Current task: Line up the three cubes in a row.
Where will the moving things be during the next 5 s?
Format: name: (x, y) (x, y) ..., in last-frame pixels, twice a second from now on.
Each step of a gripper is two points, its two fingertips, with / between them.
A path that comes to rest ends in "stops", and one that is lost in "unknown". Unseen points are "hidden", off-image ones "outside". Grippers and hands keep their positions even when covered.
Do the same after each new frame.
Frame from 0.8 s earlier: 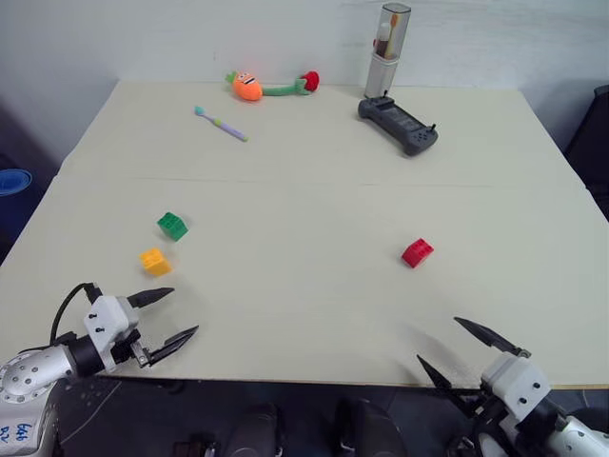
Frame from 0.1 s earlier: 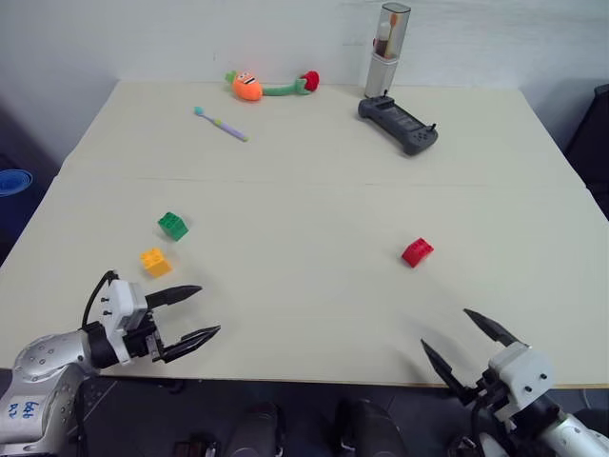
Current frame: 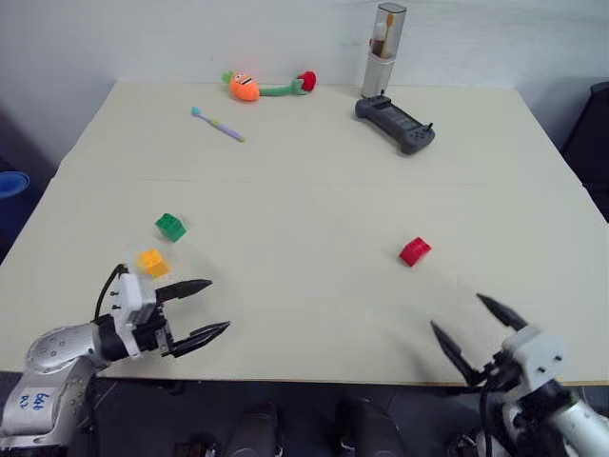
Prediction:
red cube: (417, 252) (419, 252) (409, 261) (383, 290) (371, 305) stops
green cube: (172, 226) (172, 226) (172, 226) (172, 226) (172, 226) (170, 226) (168, 226) (171, 222) (206, 234) (269, 281) (305, 310)
left gripper: (213, 282)/(230, 322) (252, 272)/(267, 315) (264, 266)/(279, 310) (256, 269)/(271, 311) (233, 258)/(251, 296) (202, 227)/(226, 256) (171, 196)/(201, 216) (173, 205)/(197, 221) (205, 221)/(218, 241) (274, 266)/(278, 295) (311, 299)/(314, 323)
right gripper: (476, 293)/(430, 321) (453, 252)/(417, 275) (420, 247)/(402, 267) (382, 276)/(377, 301) (374, 283)/(364, 323) (394, 260)/(375, 307) (414, 237)/(386, 291) (415, 241)/(387, 293) (419, 261)/(397, 317) (421, 285)/(404, 349) (415, 290)/(395, 353)

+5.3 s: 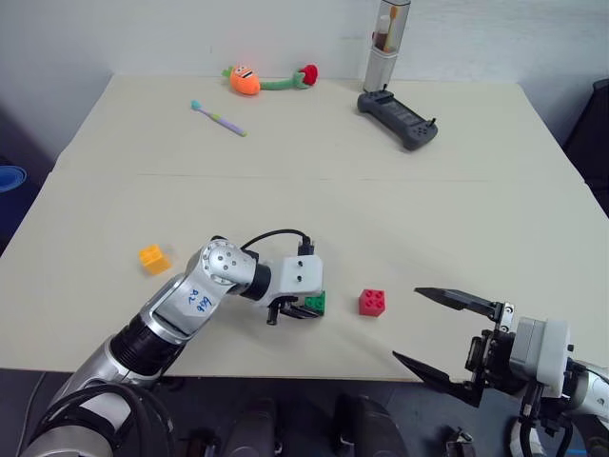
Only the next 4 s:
yellow cube: (154, 259) (154, 259) (154, 259) (154, 257) (147, 261) (147, 262) (191, 270) (233, 294) (240, 303)
left gripper: (320, 294)/(324, 314) (319, 280)/(321, 313) (218, 239)/(228, 277) (66, 305)/(99, 325) (113, 268)/(145, 289) (135, 256)/(170, 262) (193, 262)/(207, 278) (245, 284)/(241, 310) (245, 285)/(237, 321)
right gripper: (413, 289)/(392, 350) (411, 280)/(387, 339) (404, 274)/(383, 333) (396, 272)/(377, 329) (398, 275)/(378, 331) (398, 281)/(377, 336) (403, 285)/(382, 339) (415, 293)/(394, 347) (423, 296)/(400, 351)

